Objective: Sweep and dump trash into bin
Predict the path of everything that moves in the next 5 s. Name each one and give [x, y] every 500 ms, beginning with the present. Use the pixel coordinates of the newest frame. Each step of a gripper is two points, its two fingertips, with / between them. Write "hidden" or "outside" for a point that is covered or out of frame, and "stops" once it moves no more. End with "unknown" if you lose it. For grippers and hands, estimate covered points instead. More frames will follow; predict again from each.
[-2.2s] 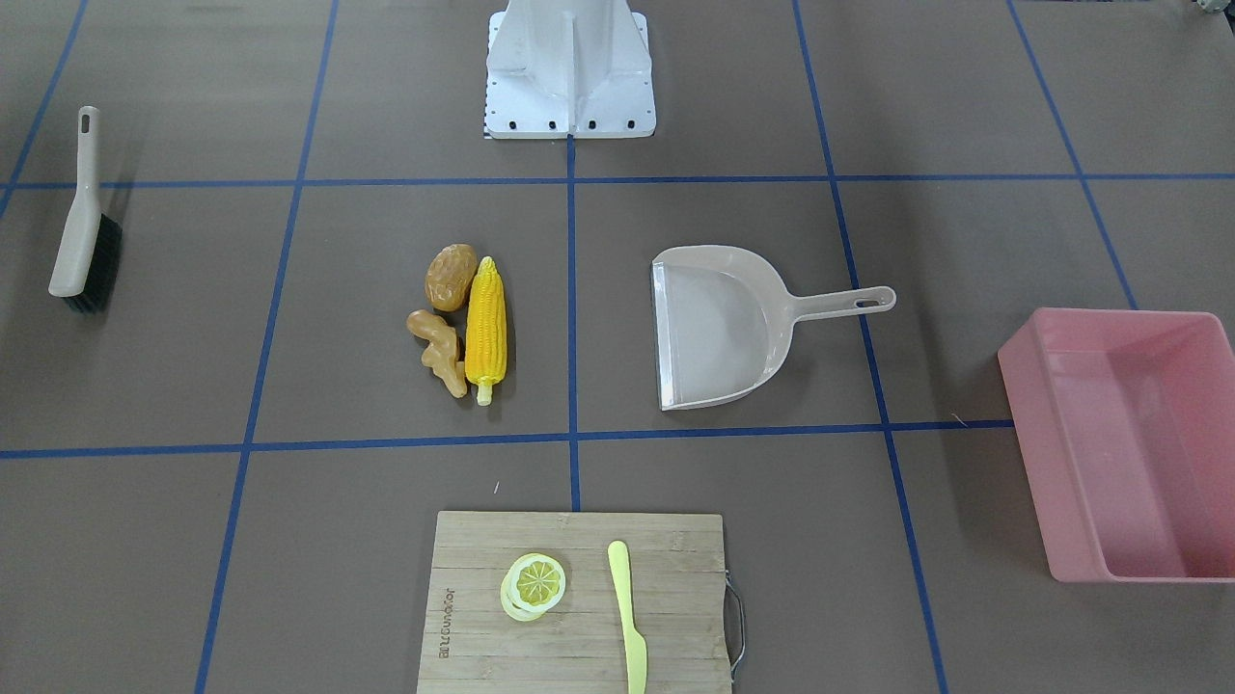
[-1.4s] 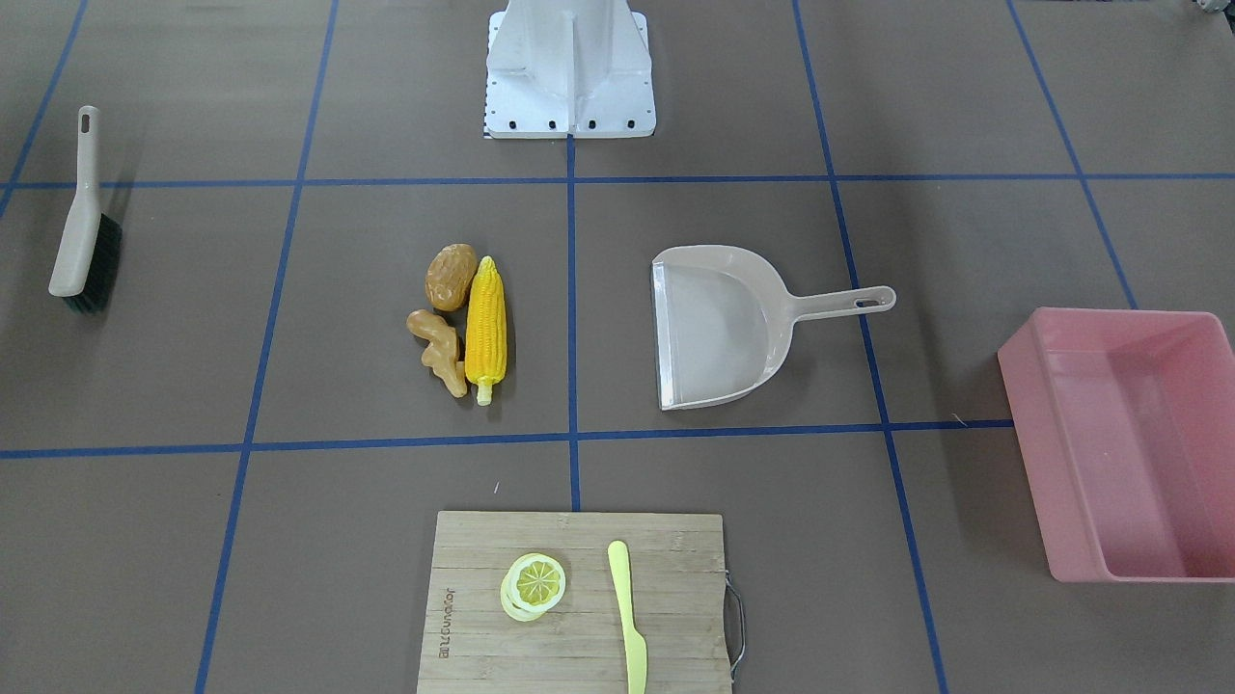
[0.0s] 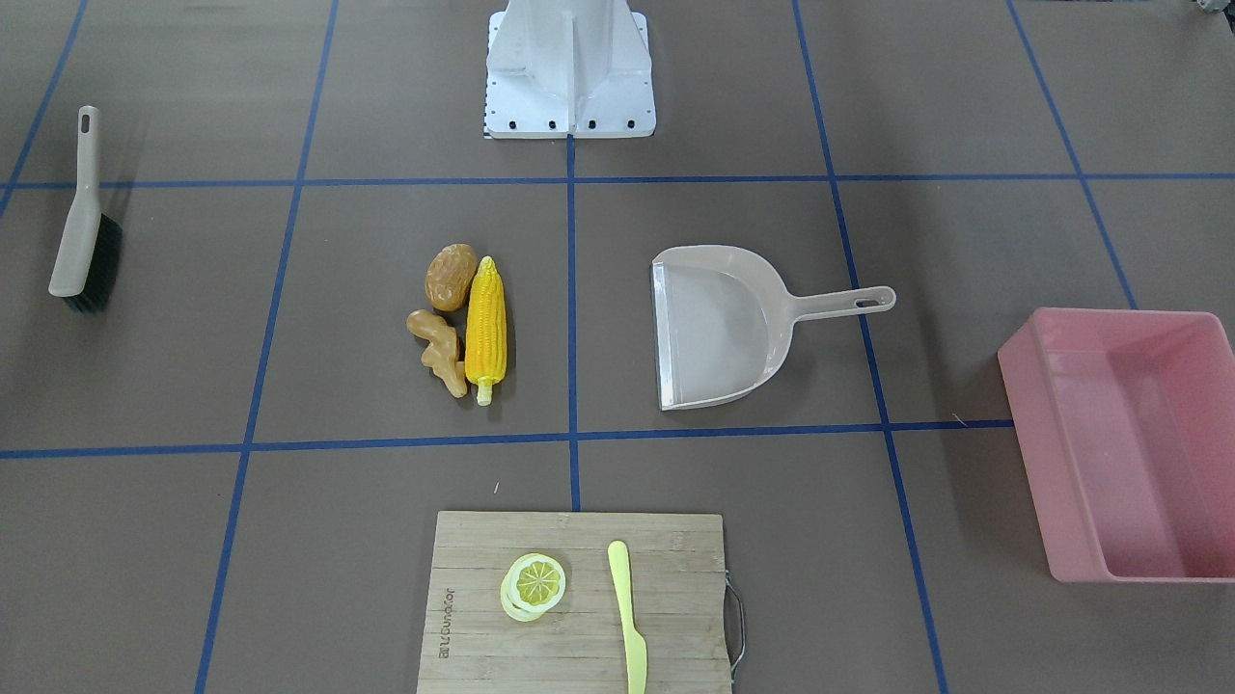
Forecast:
white brush with black bristles: [85, 229] [85, 229] [85, 229] [85, 229] [85, 229] [85, 229] [84, 229] [73, 237] [50, 259] [23, 335] [34, 326]
white dustpan: [733, 324] [733, 324] [733, 324] [733, 324] [733, 324] [733, 324] [733, 324] [733, 324] [732, 325] [741, 335] [705, 325]
robot's left gripper: outside outside [1233, 238]/[1145, 215] [1115, 256]/[1038, 212] [962, 282]/[912, 228] [890, 324]/[860, 264] [854, 325]/[833, 268] [853, 337]/[833, 281] [843, 325]/[837, 306] [855, 311]/[855, 310] [792, 304]/[792, 303]
robot's right gripper: outside [11, 184]/outside [76, 167]/[6, 162] [98, 167]/[31, 160] [110, 168]/[44, 161] [123, 166]/[62, 160] [126, 168]/[88, 165] [126, 163]/[108, 162] [96, 192]/[76, 191] [70, 264]/[48, 265] [50, 286]/[28, 286]

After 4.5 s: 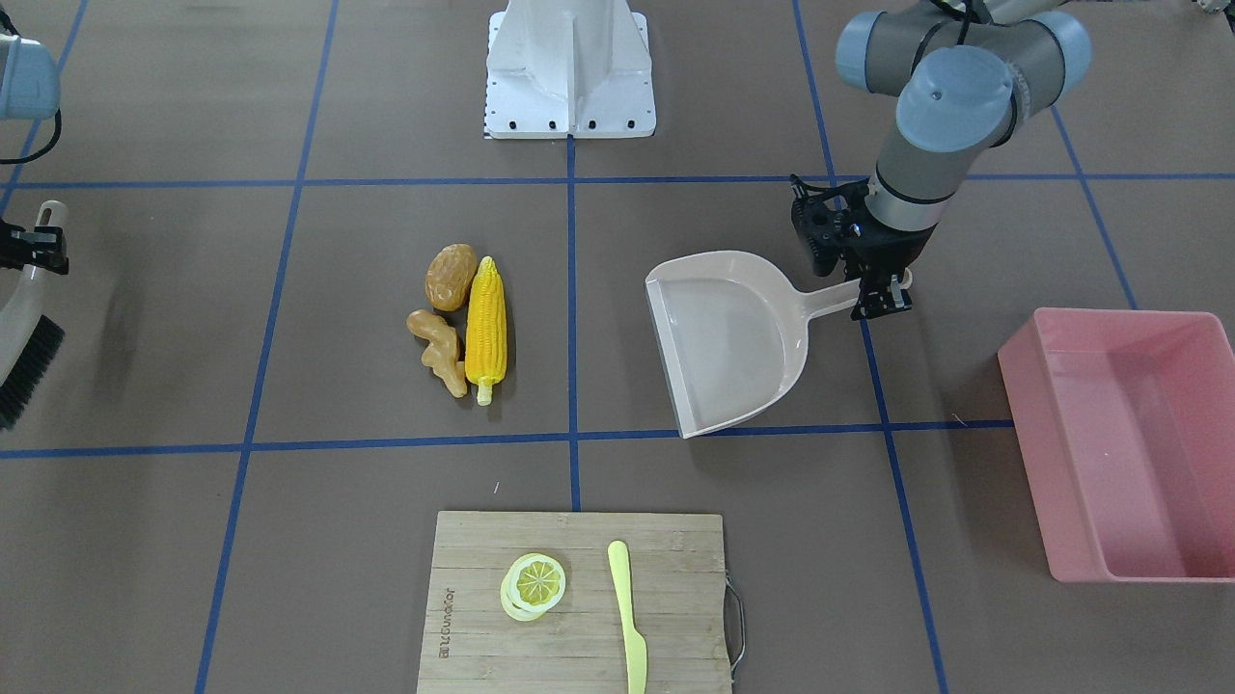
white brush with black bristles: [23, 335] [34, 326] [44, 316] [75, 304] [158, 290] [241, 275] [304, 272] [357, 275] [384, 276] [396, 276] [431, 274]
white dustpan: [741, 335] [704, 325] [668, 314] [635, 307] [616, 307] [596, 308] [587, 309] stops
brown potato: [452, 276] [452, 276] [452, 276] [452, 276] [452, 276] [452, 276] [452, 276] [452, 276] [452, 275] [453, 274] [483, 272]
tan ginger root: [438, 351] [438, 351] [438, 351] [438, 351] [438, 351] [438, 351] [438, 351] [438, 351] [441, 351] [445, 352] [465, 354]
robot's left gripper: [855, 311]/[854, 310] [791, 304]/[791, 303] [730, 275]/[730, 274] [753, 288]/[753, 287] [709, 282]/[709, 282] [692, 289]/[692, 288] [692, 289]/[692, 288] [694, 293]/[694, 292] stops
robot's right gripper: [70, 265]/[48, 266] [50, 286]/[28, 286] [61, 265]/[40, 267] [151, 212]/[135, 218] [247, 178]/[231, 184] [296, 188]/[281, 194] [334, 205]/[321, 212] [395, 201]/[383, 209] [376, 207]/[364, 215] [395, 205]/[383, 212] [431, 208]/[419, 216]

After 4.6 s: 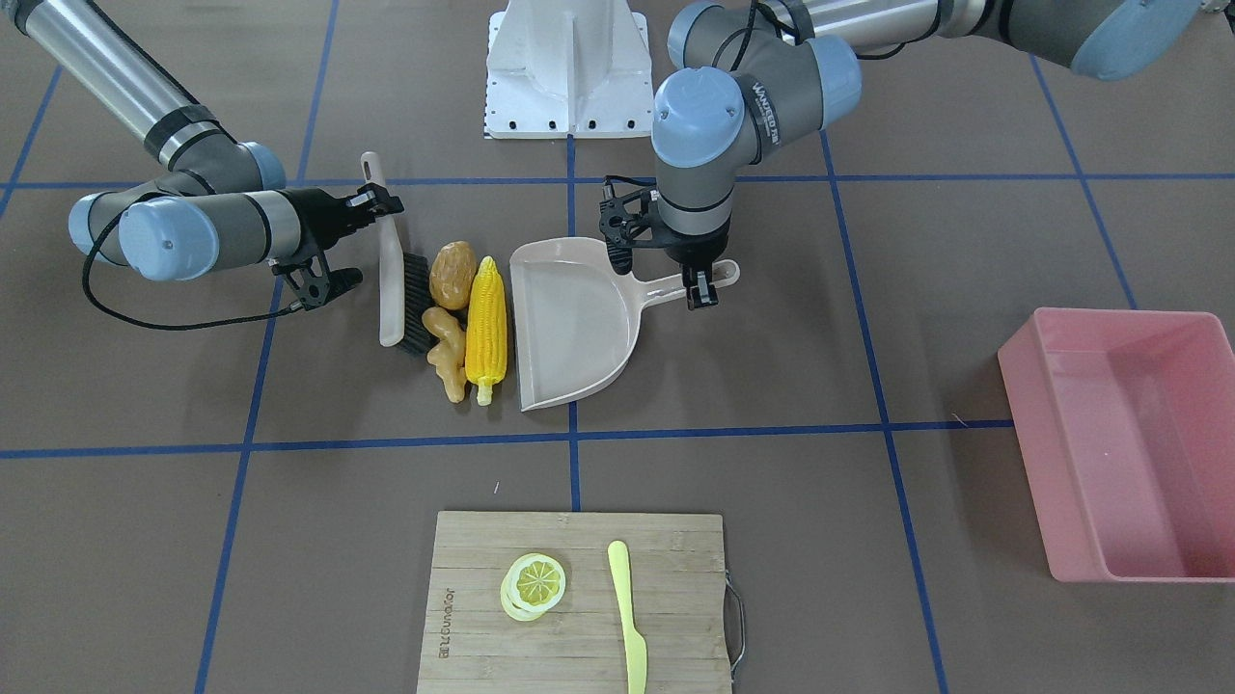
white brush with black bristles: [399, 276] [443, 273] [487, 270] [523, 266] [536, 260] [519, 264] [450, 286] [394, 305] [407, 310] [444, 309] [487, 307]
brown potato: [453, 274] [494, 272] [535, 269] [570, 270] [586, 276] [596, 280] stops
yellow corn cob: [486, 328] [520, 331] [554, 333] [578, 338] [576, 349] [575, 357] [576, 359] [577, 361] stops
tan ginger root: [446, 353] [473, 355] [501, 357] [516, 359] [497, 359] [484, 359] [484, 359] [484, 359] [484, 359] [499, 361] [518, 365]
robot's right gripper: [404, 204]/[392, 212] [440, 209]/[428, 217] [488, 205]/[475, 213] [539, 192]/[525, 200] [552, 184]/[538, 192] [540, 178]/[526, 185] [459, 196]/[446, 204] [400, 228]/[389, 238] [406, 234]/[395, 244] [442, 241]/[430, 250] [488, 235]/[476, 243]

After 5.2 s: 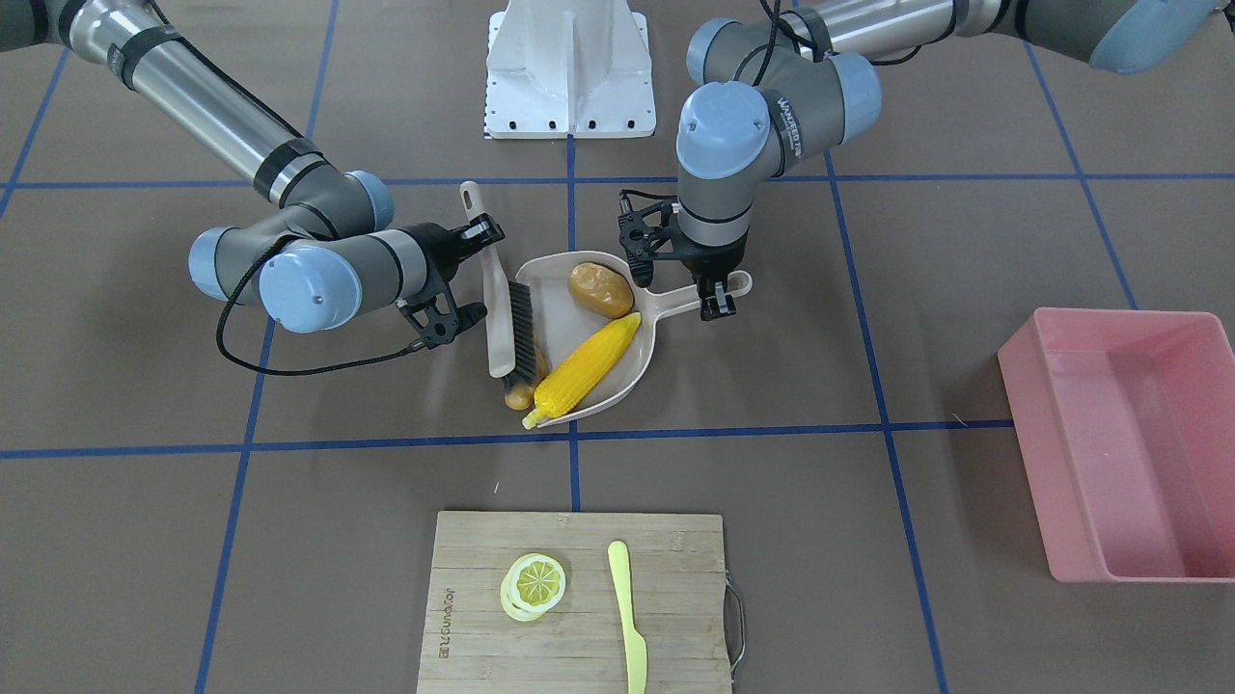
white brush with black bristles: [504, 307] [517, 291] [525, 278] [483, 280] [322, 355] [167, 426] [89, 453] [60, 446] [31, 439] [2, 432] [10, 376]
white dustpan: [594, 330] [594, 330] [594, 330] [594, 332] [584, 342] [583, 352] [677, 370] [838, 352] [1001, 333] [1164, 314] [1177, 300]
brown potato: [600, 289] [600, 289] [600, 289] [596, 293] [583, 301] [577, 309] [648, 314] [806, 301] [966, 287] [1125, 274] [1145, 263]
yellow corn cob: [583, 368] [584, 369] [584, 370] [581, 372] [575, 385] [578, 398] [684, 412] [858, 378] [1032, 343] [1206, 309] [1216, 290]
tan ginger root: [525, 366] [536, 362] [546, 359] [544, 360] [532, 374] [529, 387] [628, 401] [815, 386] [1001, 370] [1188, 355] [1200, 341]
robot's left gripper: [705, 312]/[704, 311] [705, 313]/[705, 312] [704, 313]/[704, 312] [701, 314]/[701, 313] [692, 320]/[691, 319] [689, 325]/[689, 324] [778, 311]/[777, 311] [955, 300]/[954, 299] [1120, 258]/[1118, 257] [1205, 206]/[1204, 206] outside
robot's right gripper: [504, 230]/[491, 239] [529, 215]/[515, 223] [531, 198]/[517, 206] [492, 197]/[477, 205] [379, 268]/[364, 273] [260, 333]/[246, 333] [196, 366]/[181, 370] [146, 374]/[129, 382] [87, 386]/[68, 397] [18, 371]/outside outside

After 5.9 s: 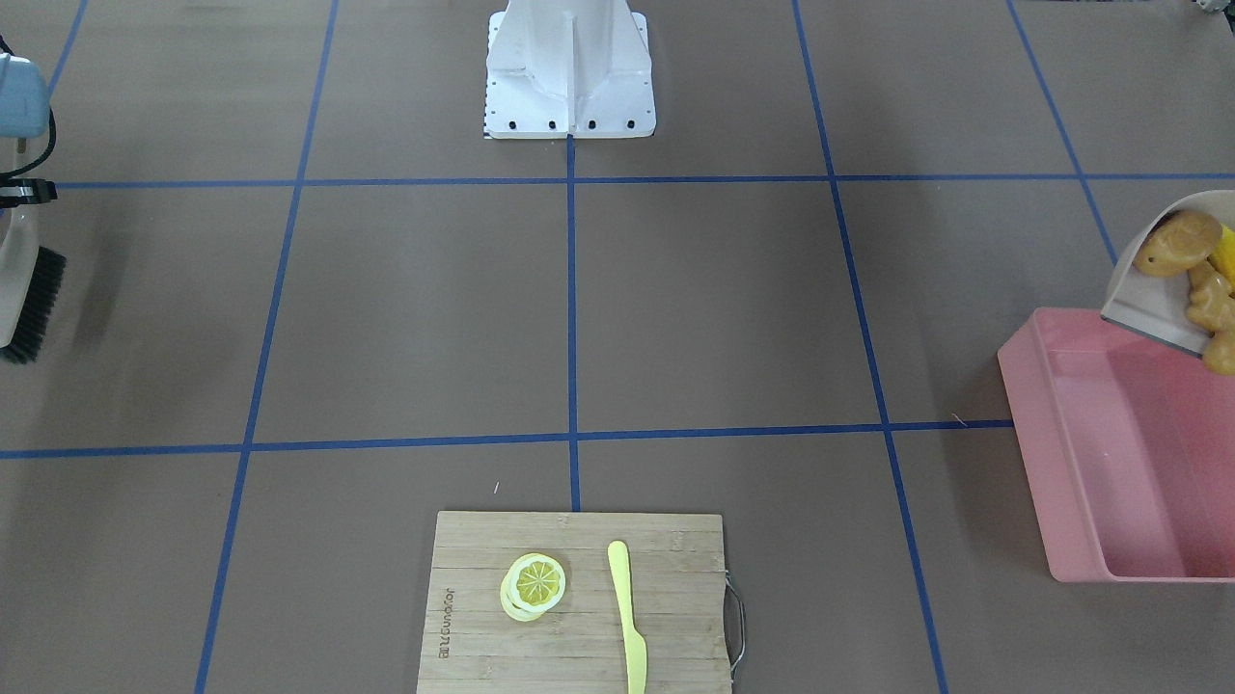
white brush with black bristles: [25, 278] [60, 260] [57, 240] [66, 235] [74, 230] [82, 236] [66, 251] [45, 268] stops
white dustpan: [1196, 276] [1200, 270] [1196, 242] [1191, 231] [1185, 221] [1201, 217] [1214, 288] [1226, 377] [1068, 359] [890, 329] [741, 301]
brown potato: [1177, 245] [1181, 252] [1157, 273] [1121, 331] [1086, 390] stops
yellow corn cob: [1231, 256] [1231, 251] [1212, 264] [1191, 332] [1169, 400] stops
tan ginger root: [1216, 316] [1219, 320] [1200, 344] [1176, 433] [1152, 523] [1150, 530] stops
robot's left gripper: outside outside outside outside outside outside outside outside [1131, 264]/[1129, 263] [924, 270]/[923, 270] [850, 269]/[850, 268]
robot's right gripper: [60, 190]/[39, 191] [87, 178]/[68, 179] [81, 156]/[62, 157] [88, 147]/[70, 147] [97, 146]/[79, 147] [102, 153]/[84, 154] [98, 177]/[78, 179] [81, 192]/[61, 193] [74, 212]/[55, 212] [80, 216]/[48, 216] [81, 219]/[27, 219]

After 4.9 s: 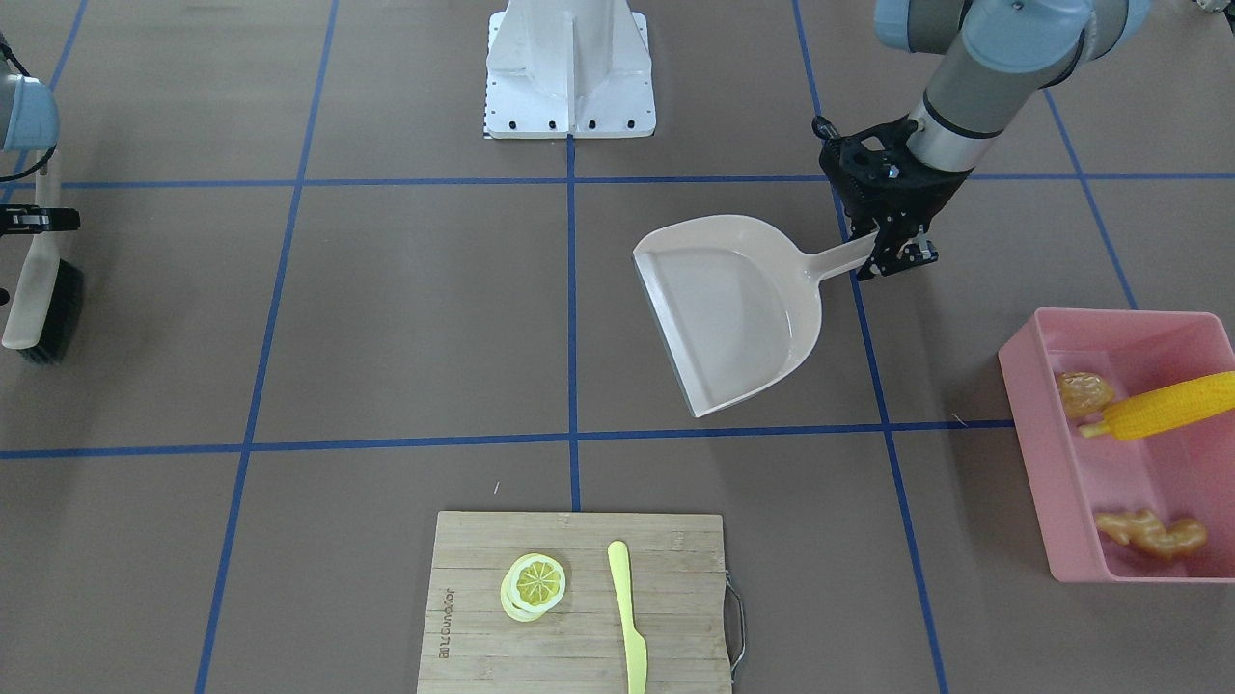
white dustpan: [743, 305] [733, 283] [723, 262] [716, 247] stops
robot's left gripper: [860, 270]/[859, 270] [829, 261]/[829, 260] [818, 245]/[817, 245] [817, 238]/[816, 237] [825, 245]/[815, 218] [835, 233]/[810, 184] [921, 247]/[858, 207] [1103, 271]/[1021, 247] outside/[1178, 247] outside outside
robot's right gripper: [81, 218]/[37, 218] [32, 243]/outside outside outside outside outside outside stops

